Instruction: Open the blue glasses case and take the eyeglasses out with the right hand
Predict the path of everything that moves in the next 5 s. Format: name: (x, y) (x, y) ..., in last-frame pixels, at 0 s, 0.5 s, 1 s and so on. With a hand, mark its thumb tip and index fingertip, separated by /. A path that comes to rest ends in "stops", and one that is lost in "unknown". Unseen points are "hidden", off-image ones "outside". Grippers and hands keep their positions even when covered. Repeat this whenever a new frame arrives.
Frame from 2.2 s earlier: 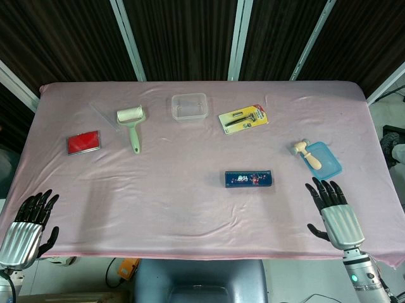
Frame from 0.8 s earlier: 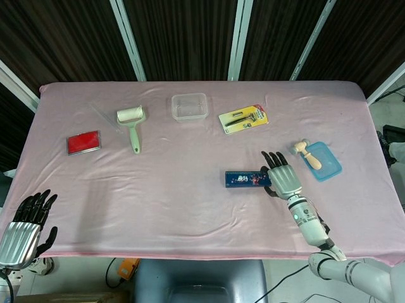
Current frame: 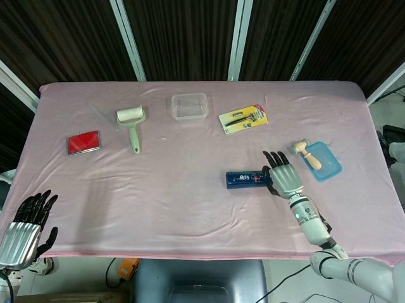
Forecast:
blue glasses case: (249, 179) (248, 178) (248, 177) (248, 177) (246, 171) (246, 170) (245, 170) (241, 174) (240, 181) (245, 188) (255, 185)
wire-rimmed eyeglasses: hidden (246, 180) (246, 180) (246, 180) (246, 180) (246, 180) hidden hidden hidden (255, 189) (263, 181)
left robot hand: (56, 228)/(57, 196) (56, 227)/(57, 195) (56, 226)/(56, 194) (56, 225)/(58, 193) (58, 227)/(60, 195) (59, 227)/(60, 195) (58, 227)/(60, 195) (58, 227)/(60, 195) (60, 228)/(63, 196) (64, 229)/(67, 197) (66, 227)/(69, 196)
right robot hand: (267, 184)/(263, 172) (264, 176)/(259, 166) (257, 162)/(255, 155) (257, 155)/(253, 143) (262, 185)/(254, 170) (250, 192)/(239, 177) (238, 192)/(228, 177) (236, 200)/(225, 184) (248, 208)/(236, 195) (267, 211)/(257, 201) (278, 195)/(270, 183)

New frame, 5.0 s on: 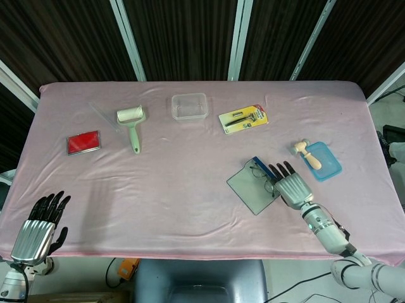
blue glasses case: (256, 185) (251, 169) (251, 169) (250, 169) (249, 170) (246, 173) (246, 177) (246, 179) (251, 175) (254, 172) (254, 172)
wire-rimmed eyeglasses: (264, 180) (257, 164) (257, 164) (257, 164) (256, 165) (253, 167) (252, 171) (252, 171) (253, 166) (253, 162) (252, 162)
right robot hand: (279, 194)/(271, 182) (265, 177)/(257, 162) (273, 174)/(268, 153) (268, 173)/(266, 155) (267, 173)/(266, 159) (264, 172)/(262, 159) (263, 173)/(258, 159) (262, 171)/(256, 159) (263, 165)/(256, 151) (265, 164)/(256, 148) (264, 168)/(257, 151)

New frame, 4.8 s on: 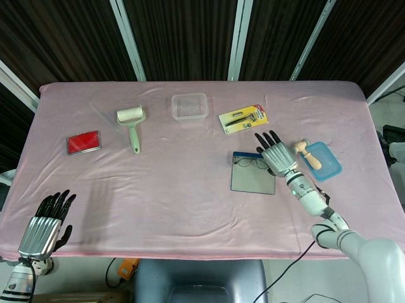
wire-rimmed eyeglasses: (252, 162) (252, 162) (252, 162) (252, 162) (252, 161) (252, 159) (253, 159) (254, 163) (252, 164) (251, 168) (250, 183)
right robot hand: (268, 170)/(258, 151) (259, 164)/(255, 152) (257, 160)/(254, 151) (257, 160)/(255, 151) (256, 158)/(255, 151) (256, 155)/(254, 148) (258, 154)/(255, 144) (258, 158)/(254, 147) (257, 160)/(254, 148) (257, 162)/(254, 151) (257, 163)/(255, 153)

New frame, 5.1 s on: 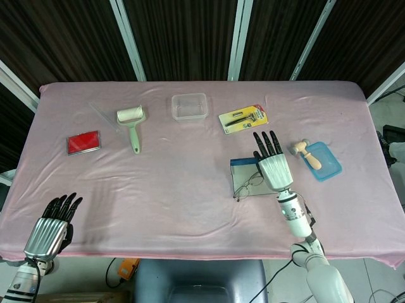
blue glasses case: (254, 177) (260, 175) (266, 168) (271, 165) stops
wire-rimmed eyeglasses: (249, 186) (258, 196) (258, 196) (258, 196) (258, 196) (258, 196) (258, 196) (258, 196) (258, 196) (258, 196) (250, 193)
right robot hand: (258, 163)/(255, 153) (264, 160)/(262, 149) (269, 152)/(266, 140) (275, 153)/(269, 133) (271, 173)/(262, 146) (262, 190)/(256, 178) (265, 194)/(262, 187) (262, 195)/(260, 190) (260, 196)/(258, 192) (259, 196)/(258, 192) (250, 192)/(248, 189)

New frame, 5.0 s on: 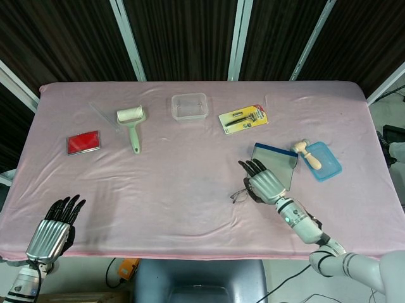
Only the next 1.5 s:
wire-rimmed eyeglasses: (249, 193) (212, 187) (195, 185) (195, 185)
right robot hand: (249, 192)/(247, 189) (213, 186)/(211, 182) (199, 182)/(192, 171) (209, 182)/(196, 155)

